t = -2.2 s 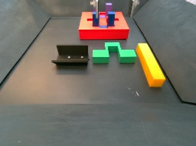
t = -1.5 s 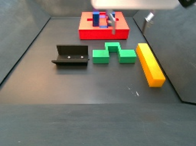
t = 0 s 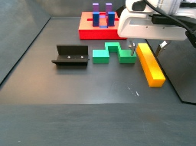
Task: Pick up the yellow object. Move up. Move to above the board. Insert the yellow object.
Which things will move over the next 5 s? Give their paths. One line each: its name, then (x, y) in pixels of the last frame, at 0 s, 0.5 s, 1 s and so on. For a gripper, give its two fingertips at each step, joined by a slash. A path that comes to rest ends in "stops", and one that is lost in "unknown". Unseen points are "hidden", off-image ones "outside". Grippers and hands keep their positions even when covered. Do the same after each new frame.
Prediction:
yellow rectangular bar: (150, 64) (150, 64) (149, 64) (149, 64) (149, 64) (149, 64) (149, 63) (148, 62) (158, 40) hidden hidden
gripper: (132, 54)/(155, 55) (131, 59)/(154, 59) (133, 61)/(155, 61) (134, 62)/(156, 62) (140, 63)/(150, 62) (141, 62)/(151, 62) (141, 62)/(151, 62) (140, 61)/(150, 61) (146, 41)/(158, 41) outside outside

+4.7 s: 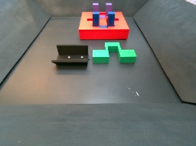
yellow rectangular bar: hidden hidden hidden hidden hidden hidden hidden (98, 2) (102, 5) (103, 5) (104, 6)
gripper: outside outside outside outside outside outside outside (94, 1)/(102, 1) (98, 4)/(106, 4) (97, 5)/(105, 5) (98, 6)/(106, 5)

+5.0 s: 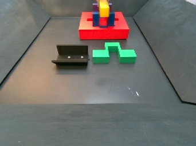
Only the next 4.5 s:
yellow rectangular bar: (104, 6) (103, 8) (103, 9) (104, 14) (104, 17) (103, 16) (103, 17) stops
gripper: (98, 6)/(106, 5) (99, 6)/(106, 6) (98, 9)/(105, 9) (98, 14)/(106, 13) (98, 17)/(105, 16) (98, 16)/(105, 16) (98, 17)/(105, 16) (99, 17)/(106, 16) (99, 17)/(106, 17) (98, 19)/(105, 18)

